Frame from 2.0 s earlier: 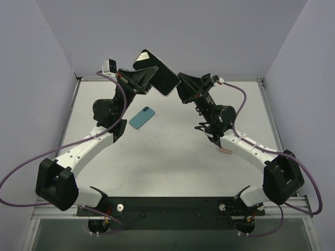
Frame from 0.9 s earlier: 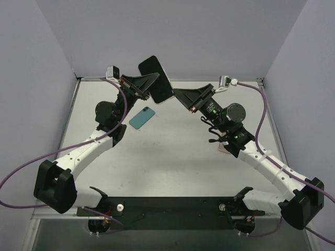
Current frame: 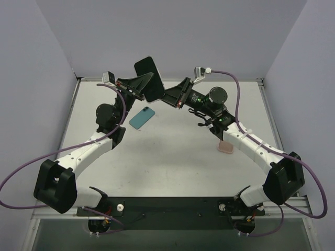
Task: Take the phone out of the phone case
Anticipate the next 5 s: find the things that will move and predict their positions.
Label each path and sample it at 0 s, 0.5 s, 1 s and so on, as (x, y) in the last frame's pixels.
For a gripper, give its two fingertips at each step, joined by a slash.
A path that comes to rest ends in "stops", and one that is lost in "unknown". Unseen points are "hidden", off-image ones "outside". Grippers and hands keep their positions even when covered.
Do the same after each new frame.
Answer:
black phone: (150, 79) (159, 103) (182, 122) (191, 144) (187, 156) (180, 153) (176, 151) (176, 151) (175, 151) (176, 152) (179, 155)
clear phone case: (150, 79) (159, 103) (182, 122) (191, 144) (187, 156) (180, 153) (176, 151) (176, 151) (176, 151) (177, 152) (180, 155)
robot's left gripper: (154, 74)/(154, 73) (163, 98)/(161, 95) (170, 130)/(166, 123) (166, 138)/(167, 131) (168, 148)/(172, 141) (173, 162)/(180, 156) (173, 157)/(180, 153) (173, 158)/(179, 155) (171, 158)/(176, 156) (173, 158)/(177, 157) (177, 158)/(179, 158)
robot's right gripper: (154, 96)/(154, 97) (167, 112)/(167, 113) (186, 129)/(187, 130) (198, 147)/(200, 147) (193, 167)/(195, 166) (185, 163)/(187, 163) (180, 161)/(182, 161) (180, 162)/(183, 161) (180, 165)/(182, 164) (180, 165)/(183, 165) (182, 166)/(185, 166)

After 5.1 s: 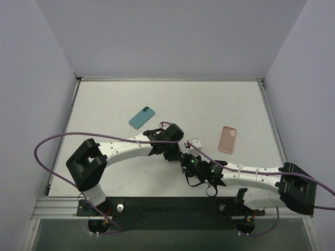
black phone: (180, 156) (180, 156) (181, 156) (182, 159) (183, 159) (181, 159) (172, 158) (157, 155) (146, 144) (122, 135) (111, 138)
clear phone case: (181, 156) (181, 156) (181, 156) (183, 158) (184, 158) (183, 158) (181, 154) (185, 147) (199, 133) (205, 121) (205, 121)
robot's left gripper: (178, 159)/(180, 159) (177, 160)/(179, 159) (177, 161)/(179, 160) (178, 160)/(179, 160) (178, 162)/(181, 162) (180, 162)/(180, 161) (173, 158)/(174, 158) (159, 159)/(159, 159) (150, 151)/(151, 151) (122, 137)/(123, 137) (110, 141)/(110, 141)
robot's right gripper: (184, 167)/(187, 167) (184, 168)/(186, 167) (184, 167)/(186, 167) (186, 167)/(188, 167) (186, 168)/(189, 168) (186, 168)/(188, 167) (179, 165)/(181, 164) (186, 161)/(188, 161) (199, 143)/(201, 144) (201, 119)/(211, 129) (213, 117)/(228, 129)

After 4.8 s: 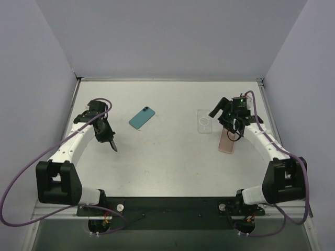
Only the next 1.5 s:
robot's left gripper: (111, 140)/(111, 140) (106, 141)/(116, 137) (110, 133)/(121, 127) (111, 146)/(123, 141)
robot's right gripper: (210, 115)/(224, 127) (213, 132)/(229, 143) (218, 133)/(235, 144) (229, 142)/(248, 153)

